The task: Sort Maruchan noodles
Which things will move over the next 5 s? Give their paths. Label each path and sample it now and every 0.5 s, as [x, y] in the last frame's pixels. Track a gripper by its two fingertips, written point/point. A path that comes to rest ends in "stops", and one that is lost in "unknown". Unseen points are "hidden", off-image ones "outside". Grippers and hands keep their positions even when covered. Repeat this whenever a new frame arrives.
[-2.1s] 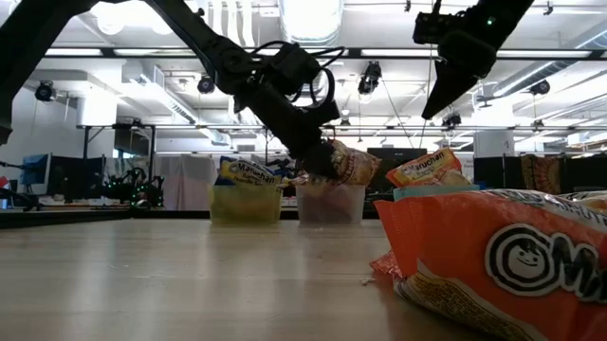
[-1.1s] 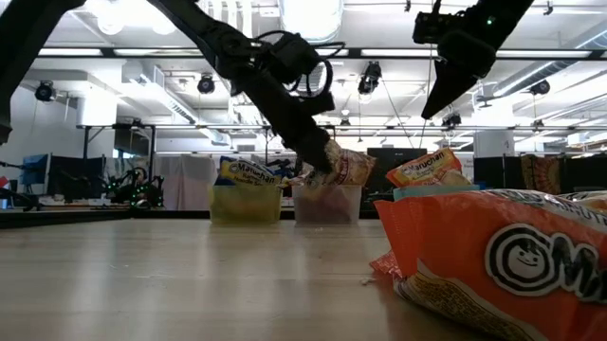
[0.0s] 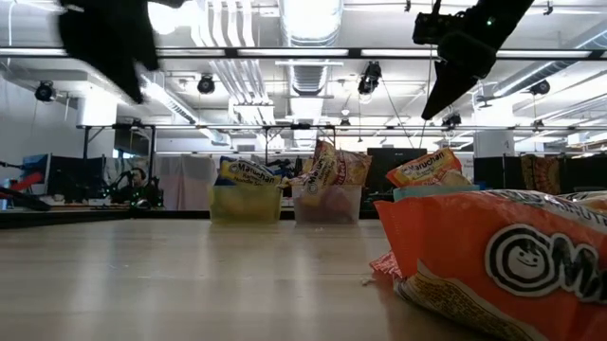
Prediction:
robot's left gripper: [145, 100]/[157, 71] outside outside outside outside [82, 201]/[99, 215] [238, 194]/[259, 203] [196, 153]/[224, 161] [160, 197]/[207, 184] [172, 212]/[217, 195] [176, 217]/[221, 195]

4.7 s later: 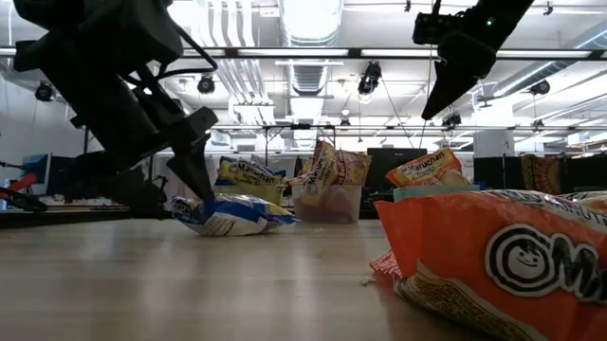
blue ramen packet: [232, 214] [231, 215] [239, 215] [253, 214] [256, 214] [256, 214] [257, 214] [258, 211] [259, 205] [262, 192] [264, 179]
robot's left gripper: [167, 216]/[210, 201] [177, 218]/[222, 195] [187, 221]/[232, 190] [221, 236]/[264, 200] [210, 242]/[252, 206] [163, 214]/[201, 191] [186, 217]/[218, 190] [213, 223]/[242, 193] [249, 228]/[278, 192] [255, 221]/[276, 195] [262, 189]/[271, 177]
robot's right gripper: [425, 120]/[426, 119] [425, 120]/[426, 119] [387, 92]/[390, 95] [372, 73]/[376, 79] [399, 106]/[402, 112] [383, 157]/[386, 162] [339, 182]/[342, 187] [315, 205]/[319, 210] [304, 220]/[308, 225] [304, 211]/[307, 216] [335, 164]/[337, 169]

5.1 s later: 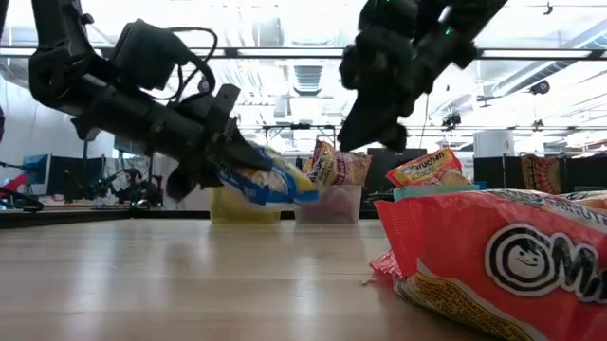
blue ramen packet: [265, 176] [241, 148] [223, 145] [230, 149] [243, 159] [250, 167] [245, 176] [245, 183] stops
robot's left gripper: [261, 182]/[269, 171] [237, 144]/[243, 148] [222, 145]/[224, 152] [231, 149]/[232, 155] [245, 160]/[244, 165] [251, 165]/[251, 170] [245, 178]/[243, 181] [246, 188]/[245, 191] [239, 191]/[240, 193] [238, 190]/[242, 192] [229, 176]/[234, 178]
robot's right gripper: [339, 147]/[341, 153] [378, 151]/[380, 155] [380, 165]/[382, 168] [382, 166]/[384, 169] [383, 166]/[385, 169] [383, 167]/[385, 170] [383, 167]/[385, 170] [382, 166]/[384, 169] [383, 166]/[385, 169] [387, 169]/[389, 172] [405, 157]/[407, 161]

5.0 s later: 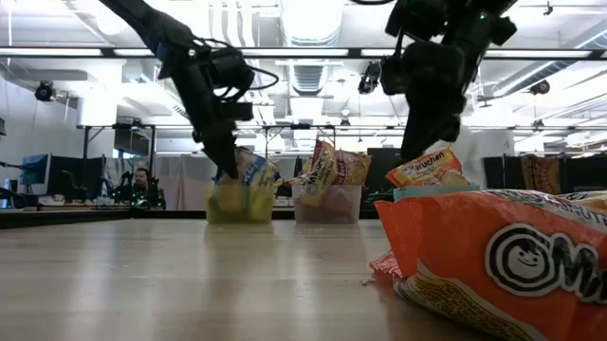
orange chicken ramen packet: [512, 263] [512, 263] [512, 263] [512, 263] [512, 263] [498, 254] [465, 234] [437, 219] [429, 219] stops
robot's left gripper: [229, 176]/[234, 178] [230, 124]/[240, 122] [266, 70]/[274, 40] [308, 103]/[325, 51] [335, 200]/[376, 159] [370, 257]/[422, 246] [370, 226]/[399, 229] [362, 211]/[384, 216] [359, 196]/[381, 200] [362, 187]/[385, 188] [379, 204]/[403, 199]
robot's right gripper: [405, 157]/[407, 161] [424, 148]/[425, 152] [495, 165]/[494, 172] outside outside outside [498, 181]/[502, 204] [449, 163]/[457, 175] [501, 187]/[506, 196] [478, 195]/[486, 208] [471, 212]/[480, 225]

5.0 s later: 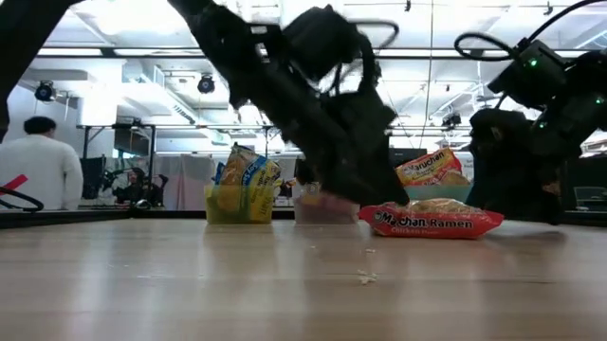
orange chicken ramen packet: [431, 219] [431, 218] [428, 209] [428, 212] [431, 217] [432, 217] [432, 207] [432, 205] [432, 207] [429, 201] [426, 195]
robot's left gripper: [379, 204]/[403, 199] [385, 227]/[411, 221] [382, 236]/[408, 232] [381, 237]/[406, 234] [382, 238]/[408, 234] [388, 232]/[414, 228] [393, 222]/[419, 215] [402, 210]/[427, 202] [401, 209]/[426, 200] [387, 193]/[410, 184] [377, 178]/[397, 170]
robot's right gripper: [471, 212]/[480, 225] [454, 211]/[462, 225] [442, 180]/[447, 199] [452, 189]/[459, 209] [458, 203]/[476, 233] [450, 199]/[469, 229] [436, 180]/[452, 213] [444, 191]/[458, 218] [447, 197]/[453, 209] [448, 201]/[449, 203] [438, 193]/[439, 194]

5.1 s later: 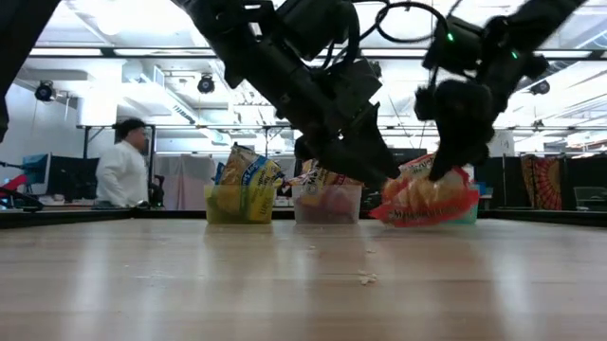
orange chicken ramen packet: [426, 194] [428, 147] [447, 154] [440, 160] [439, 169] [443, 182] stops
robot's left gripper: [374, 181]/[394, 173] [358, 198]/[379, 193] [358, 199]/[378, 195] [360, 197]/[381, 193] [360, 197]/[381, 192] [360, 197]/[381, 192] [360, 197]/[381, 192] [360, 170]/[381, 161] [281, 131]/[297, 124] [216, 115]/[223, 99] [195, 126]/[199, 108]
robot's right gripper: [435, 183]/[435, 184] [432, 134]/[432, 133] [454, 138]/[453, 137] [446, 146]/[445, 146] [449, 159]/[448, 158] [453, 178]/[451, 177] [453, 173]/[451, 172] [455, 159]/[451, 155] [448, 120]/[448, 121] [432, 110]/[432, 114] [450, 128]/[450, 131]

